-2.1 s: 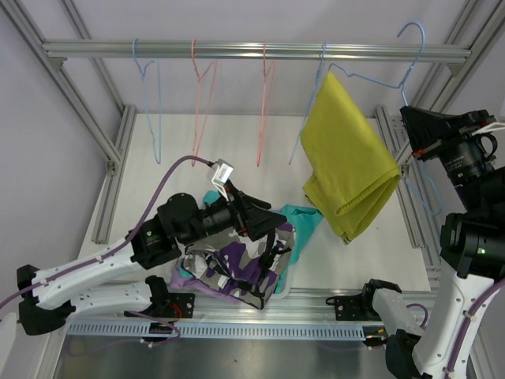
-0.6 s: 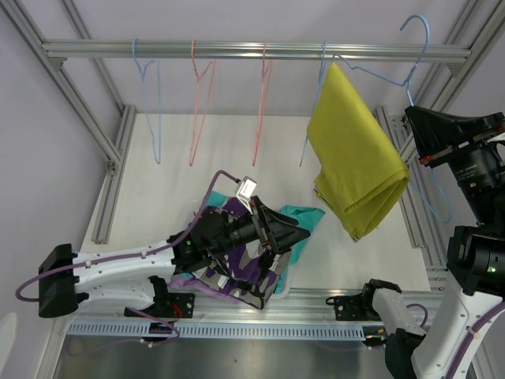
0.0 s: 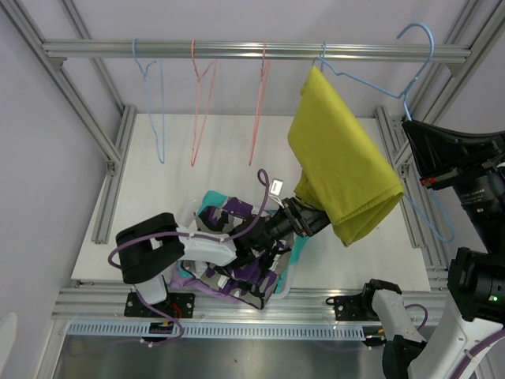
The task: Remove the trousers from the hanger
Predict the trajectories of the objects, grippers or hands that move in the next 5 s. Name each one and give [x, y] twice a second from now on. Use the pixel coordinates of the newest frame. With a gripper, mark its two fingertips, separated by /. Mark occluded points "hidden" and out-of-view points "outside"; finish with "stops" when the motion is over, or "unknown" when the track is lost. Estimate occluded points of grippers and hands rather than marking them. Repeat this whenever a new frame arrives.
yellow-green trousers: [342, 158] [341, 163] [343, 158] [355, 158] [369, 159] [380, 161] [389, 165] [355, 175] [332, 187] [323, 196] [317, 202]
blue wire hanger: [390, 138] [387, 139] [388, 129] [397, 124] [408, 120] [414, 117] [415, 118] [386, 137] [364, 160] [353, 170] [346, 176]
robot's left gripper: [327, 213]/[336, 214] [327, 205]/[333, 212] [304, 217]/[306, 230] [307, 210]/[313, 229] [325, 185]/[361, 208] [311, 190]/[345, 214] [310, 187]/[345, 210] [253, 156]/[286, 171] [311, 149]/[340, 156] [309, 152]/[334, 152] [326, 136]/[344, 140]
robot's right gripper: [411, 119]/[411, 119] [408, 122]/[408, 122] [410, 105]/[410, 105] [412, 110]/[412, 110] [424, 96]/[424, 96] [453, 75]/[453, 75] [447, 83]/[447, 83] [388, 108]/[388, 108] [367, 141]/[367, 141] [361, 155]/[361, 155] [357, 158]/[357, 158]

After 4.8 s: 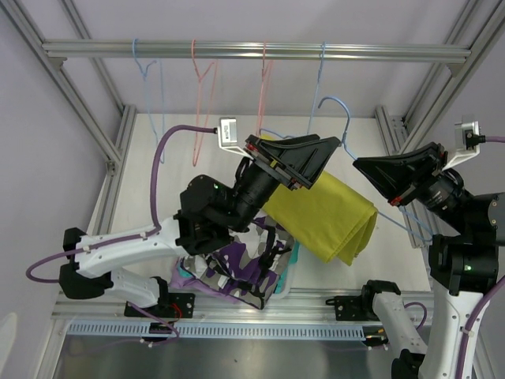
blue wire hanger: [346, 176] [346, 175] [346, 174] [345, 179] [344, 185] [342, 188] [340, 190] [344, 187] [349, 184] [342, 180] [342, 178]
robot's left gripper: [317, 135]/[335, 137] [333, 133]/[353, 142] [327, 151]/[348, 156] [343, 157]/[362, 157] [345, 158]/[365, 158] [348, 162]/[366, 162] [344, 166]/[359, 164] [352, 168]/[356, 167] [360, 164]/[365, 163] [359, 163]/[364, 161] [364, 162]/[365, 161]
robot's right gripper: [357, 158]/[357, 158] [356, 160]/[356, 160] [356, 156]/[356, 156] [355, 157]/[355, 157] [352, 169]/[352, 169] [351, 172]/[351, 172] [344, 175]/[344, 174] [343, 183]/[351, 173] [342, 180]/[348, 173] [344, 171]/[344, 171] [345, 170]/[345, 170]

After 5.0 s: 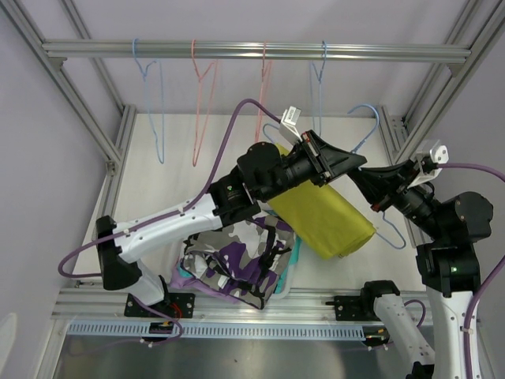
yellow-green trousers: [317, 205] [319, 215] [320, 226] [320, 226] [320, 224] [329, 215] [331, 207] [329, 201] [324, 209] [316, 222] [316, 223]
blue wire hanger: [342, 178] [339, 187] [336, 197] [335, 198] [337, 194] [351, 168] [349, 165] [340, 172] [333, 191] [328, 213] [327, 215]
blue wire hanger: [316, 104] [314, 104] [312, 103] [311, 104] [312, 104] [320, 102] [331, 102] [345, 102] [352, 102] stops
robot's left gripper: [365, 162]/[366, 161] [370, 170]/[370, 169] [343, 171]/[343, 171] [329, 168]/[330, 166] [334, 162]/[338, 156] [310, 163]/[320, 156] [303, 151]/[314, 145] [298, 147]/[309, 141] [259, 154]/[268, 149] [247, 168]/[256, 163] [245, 179]/[254, 175]
robot's right gripper: [346, 169]/[346, 169] [334, 194]/[344, 179] [333, 208]/[339, 196] [329, 213]/[334, 202] [328, 212]/[332, 201] [342, 175]/[351, 167] [378, 123]/[392, 119] [354, 85]/[370, 80] [338, 134]/[338, 134] [312, 176]/[320, 171] [353, 199]/[373, 199]

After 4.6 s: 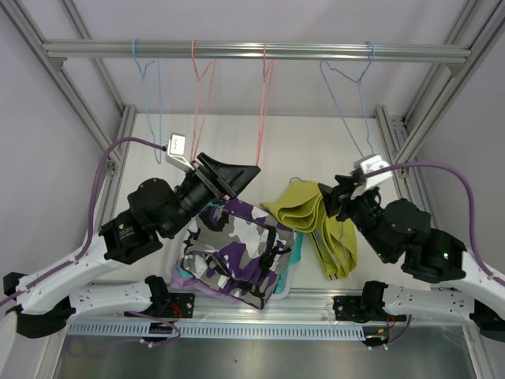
yellow-green trousers: [316, 223] [316, 223] [316, 223] [316, 223] [316, 223] [316, 223] [318, 222] [328, 217] [343, 215] [341, 195] [345, 189]
blue wire hanger: [327, 215] [327, 215] [327, 215] [327, 215] [327, 215] [327, 213] [329, 209] [346, 197] [360, 188] [369, 175] [371, 166]
blue wire hanger: [353, 101] [352, 102] [350, 103] [354, 104] [358, 105] [359, 105] [358, 105] [356, 104] [352, 103] [342, 100] [341, 97]
robot's left gripper: [248, 171]/[257, 167] [241, 180]/[251, 178] [218, 191]/[234, 196] [208, 195]/[229, 202] [187, 193]/[211, 199] [184, 193]/[210, 198] [182, 193]/[209, 197] [182, 193]/[209, 198] [182, 193]/[209, 198] [195, 198]/[220, 205] [216, 185]/[239, 190]
robot's right gripper: [320, 182]/[336, 175] [358, 209]/[377, 211] [350, 222]/[372, 228] [341, 195]/[371, 203] [355, 186]/[377, 202] [331, 204]/[344, 218] [330, 199]/[331, 201] [334, 192]/[334, 192] [358, 166]/[358, 166] [370, 149]/[370, 149] [368, 138]/[368, 138]

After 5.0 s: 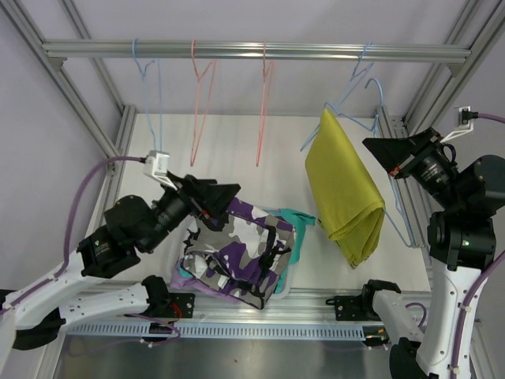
yellow-green trousers: [345, 189] [335, 193] [328, 198] [325, 197] [320, 194] [298, 190] [274, 186] [253, 181] [233, 182] stops
blue wire hanger: [371, 166] [359, 172] [350, 181] [339, 176] [325, 164] [291, 159] [256, 154] [224, 150] [207, 149] stops
blue wire hanger: [341, 97] [340, 97] [339, 96] [346, 99] [356, 103] [353, 103] [350, 103] [357, 104] [350, 104] [358, 105] [352, 104]
robot's left gripper: [217, 181]/[239, 185] [325, 143]/[345, 128] [346, 141]/[358, 120] [362, 120]/[362, 120] [342, 122]/[342, 122] [291, 103]/[291, 103] [272, 101]/[272, 101] [237, 94]/[237, 94] [223, 98]/[223, 98] stops
robot's right gripper: [367, 139]/[367, 139] [341, 149]/[341, 149] [345, 161]/[345, 161] [341, 176]/[341, 176] [341, 211]/[356, 183] [350, 198]/[379, 193] [406, 99]/[449, 107] [278, 116]/[319, 100] [270, 228]/[301, 206] [275, 252]/[305, 226] [269, 246]/[298, 222]

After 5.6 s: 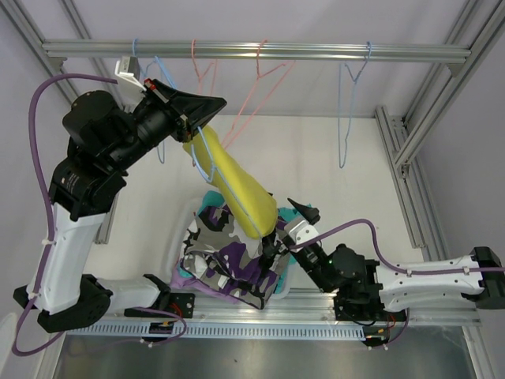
yellow-green trousers: [233, 182] [225, 177] [224, 178] [228, 182] [251, 190] [271, 184] [285, 181] [279, 211] [248, 237] [241, 247] [237, 253]
blue wire hanger: [206, 149] [204, 147] [200, 145] [196, 142] [202, 167] [204, 197] [175, 212] [130, 230] [109, 244] [109, 250] [109, 254]
robot's left gripper: [222, 100]/[222, 100] [215, 103]/[215, 103] [200, 99]/[200, 99] [202, 95]/[202, 95] [228, 137]/[228, 137] [220, 174]/[220, 174] [189, 191]/[189, 191] [141, 208]/[141, 208] [129, 217]/[129, 217] [130, 223]/[130, 223] [137, 222]/[137, 222]
robot's right gripper: [258, 221]/[287, 198] [269, 197]/[269, 197] [277, 199]/[277, 199] [286, 199]/[286, 199] [282, 182]/[282, 182] [300, 162]/[300, 162] [325, 156]/[325, 156] [341, 162]/[341, 162] [212, 237]/[212, 237] [209, 256]/[209, 256] [208, 253]/[219, 237]

